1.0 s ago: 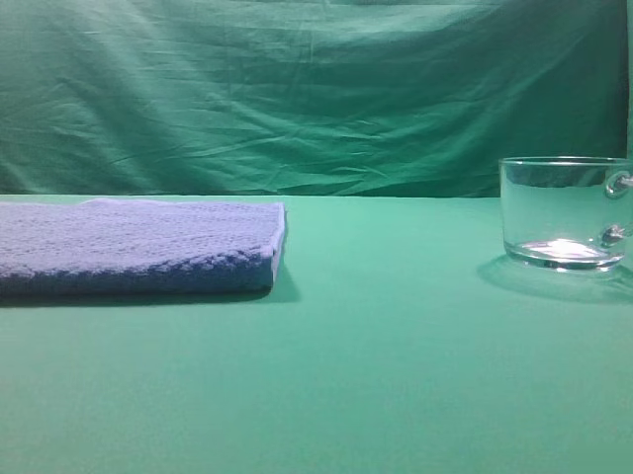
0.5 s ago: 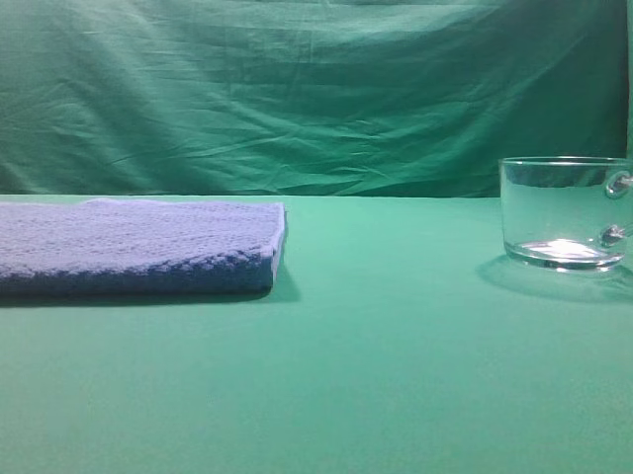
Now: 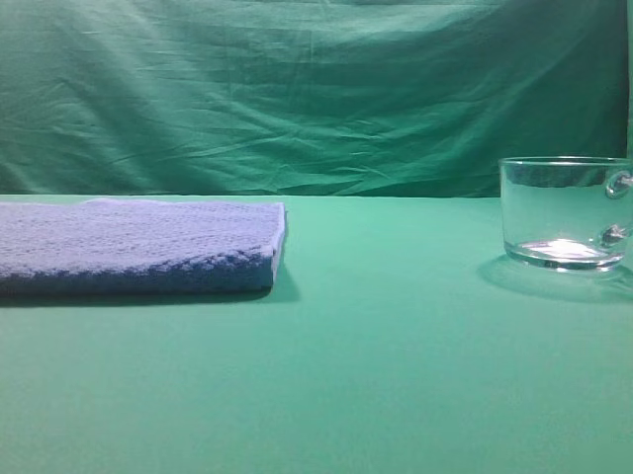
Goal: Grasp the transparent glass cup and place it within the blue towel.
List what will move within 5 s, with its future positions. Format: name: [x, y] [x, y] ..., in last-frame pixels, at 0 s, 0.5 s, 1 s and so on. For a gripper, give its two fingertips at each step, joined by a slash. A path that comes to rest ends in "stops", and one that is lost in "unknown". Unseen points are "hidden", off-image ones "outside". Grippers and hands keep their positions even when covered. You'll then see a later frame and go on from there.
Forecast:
transparent glass cup: [566, 212] [566, 212] [566, 212] [566, 212] [566, 212] [566, 212] [566, 212] [548, 210] [375, 95] [172, 109] [94, 175]
black robot gripper: outside outside outside outside outside outside [615, 232]/[631, 227] [602, 226]/[627, 224] [418, 96]/[441, 97] [206, 106]/[229, 108] [122, 180]/[152, 178]

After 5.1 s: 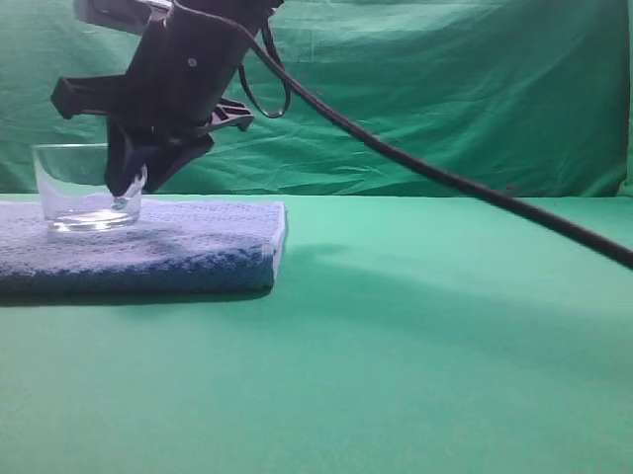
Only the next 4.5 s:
black robot gripper: [117, 194]/[149, 192] [90, 145]/[165, 146] outside outside outside outside outside outside outside outside

